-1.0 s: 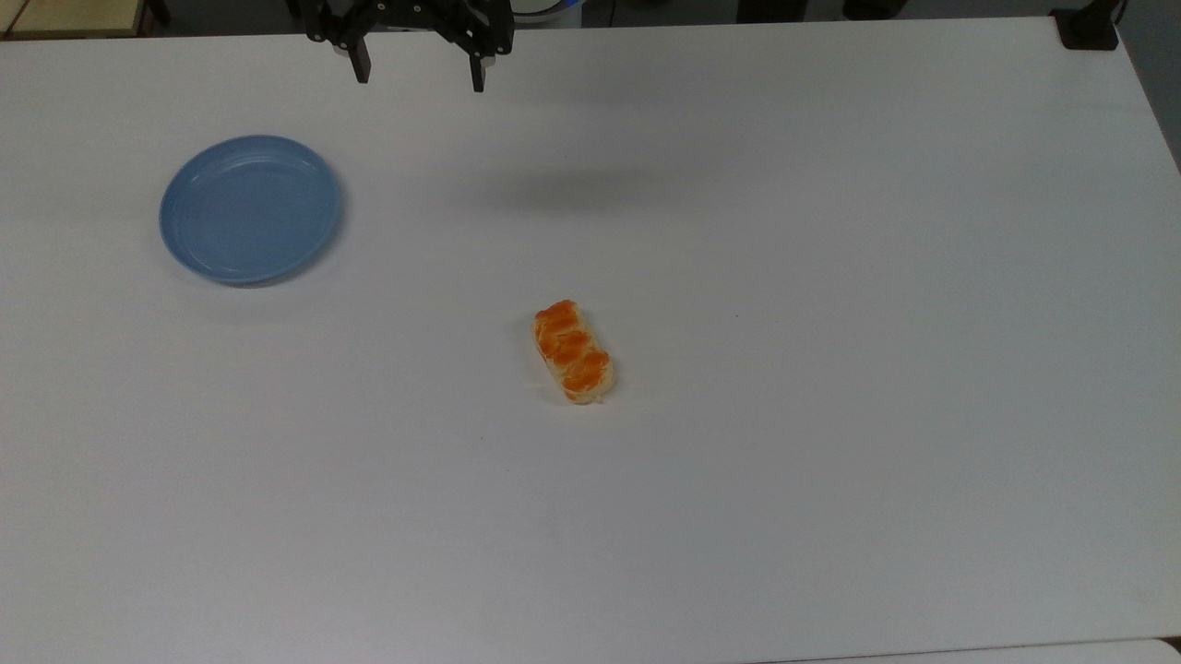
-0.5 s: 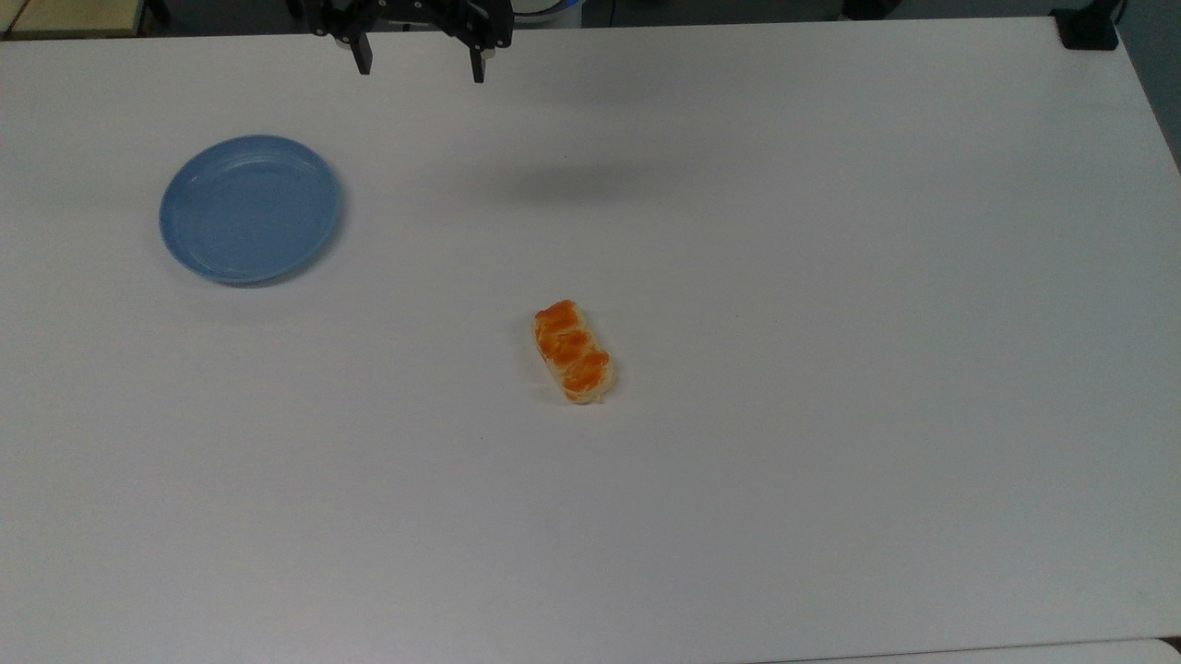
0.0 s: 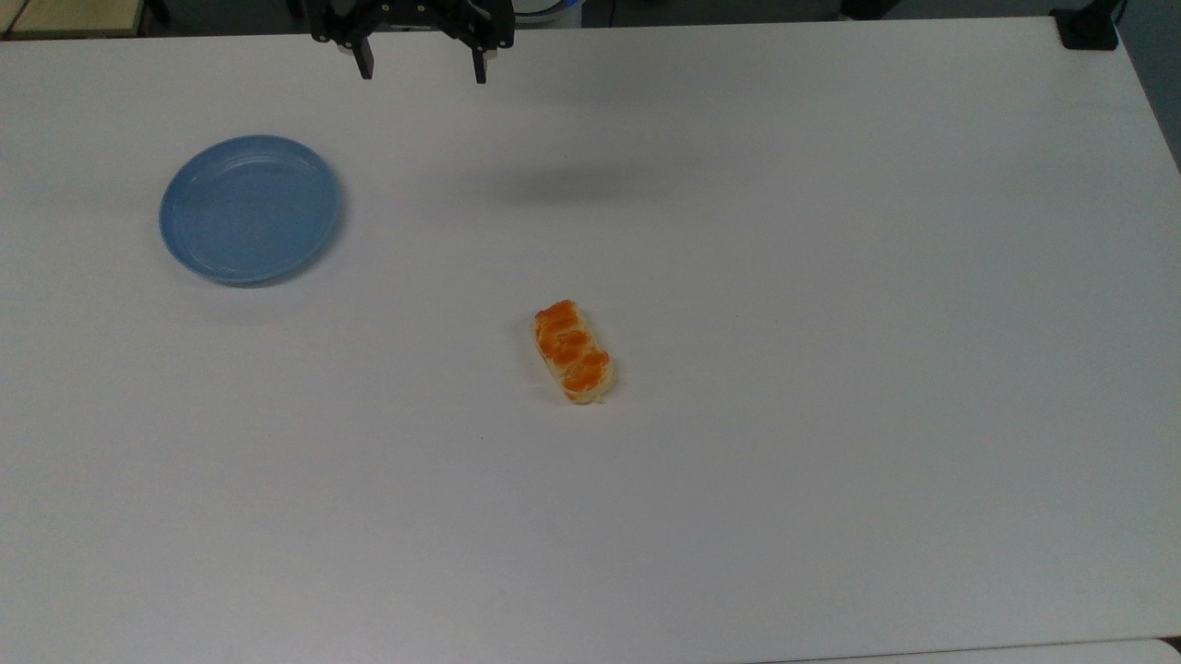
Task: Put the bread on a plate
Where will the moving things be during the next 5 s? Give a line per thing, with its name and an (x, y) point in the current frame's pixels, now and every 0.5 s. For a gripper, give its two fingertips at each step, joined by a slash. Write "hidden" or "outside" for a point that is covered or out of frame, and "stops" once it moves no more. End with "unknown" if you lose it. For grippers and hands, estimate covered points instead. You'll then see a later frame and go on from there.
golden-brown bread: (572, 352) (572, 352) (572, 352) (572, 352) (572, 352) (572, 352) (572, 354) (571, 359) (501, 332) (360, 251) (259, 205)
gripper: (373, 71)/(476, 75) (420, 155)/(519, 143) (462, 249)/(552, 230) (508, 304)/(589, 281) (533, 342)/(608, 318) (534, 359)/(607, 335) (545, 370)/(596, 355) (555, 371)/(584, 363) (480, 343)/(515, 336) (344, 261)/(384, 254) (244, 213)/(286, 205)

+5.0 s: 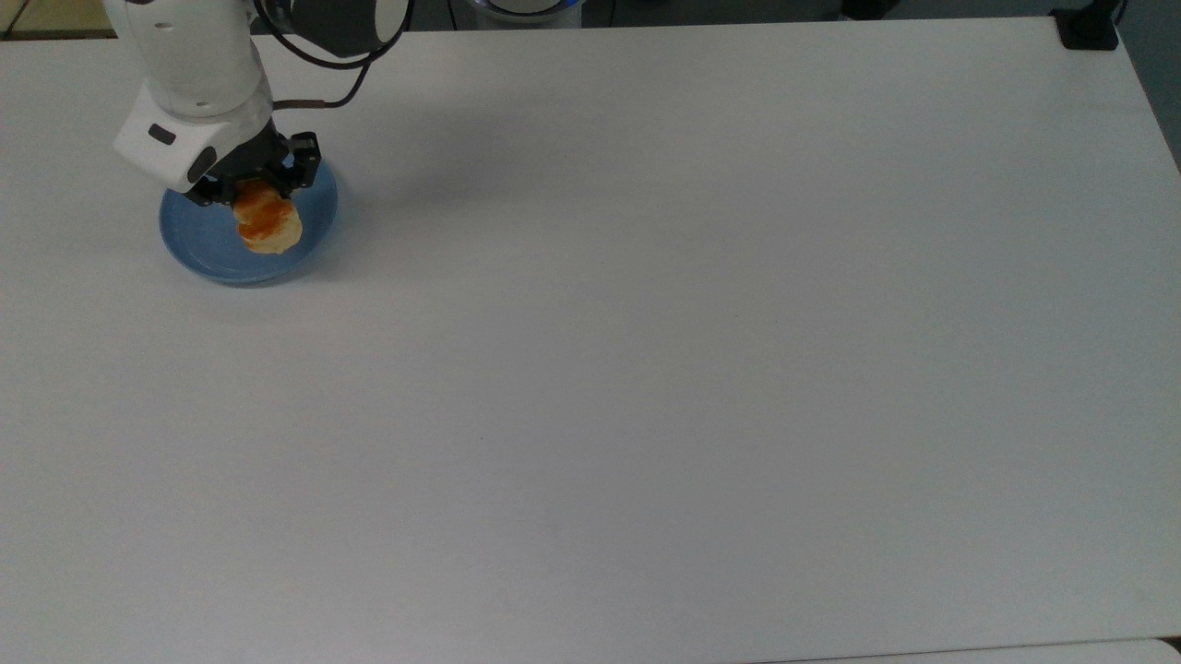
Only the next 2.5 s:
gripper: (247, 214)/(289, 207) (229, 216)/(272, 209) (212, 213)/(290, 201) (205, 211)/(286, 200) (225, 172)/(319, 177) (393, 166)/(492, 168)

